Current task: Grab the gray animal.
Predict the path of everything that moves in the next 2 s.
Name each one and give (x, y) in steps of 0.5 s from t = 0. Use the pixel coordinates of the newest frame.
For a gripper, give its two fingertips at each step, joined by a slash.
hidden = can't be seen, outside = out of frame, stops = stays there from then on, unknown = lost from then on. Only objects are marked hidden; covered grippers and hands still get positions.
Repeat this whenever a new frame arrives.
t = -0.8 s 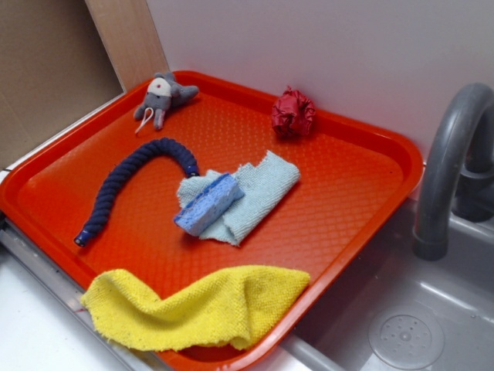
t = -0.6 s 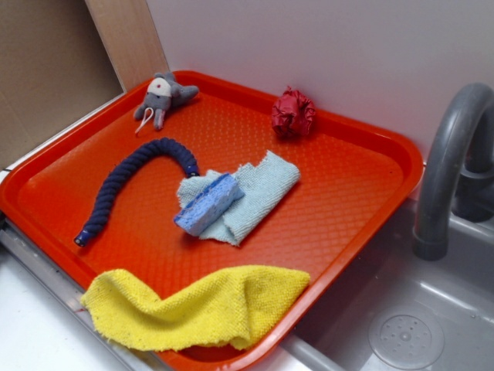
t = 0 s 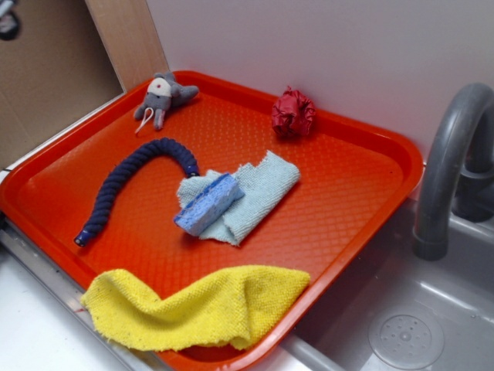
robot's right gripper: outside/(6, 33) (88, 52)/(124, 63) (141, 90)/(174, 102) (165, 101)/(196, 112) (142, 98)/(166, 107)

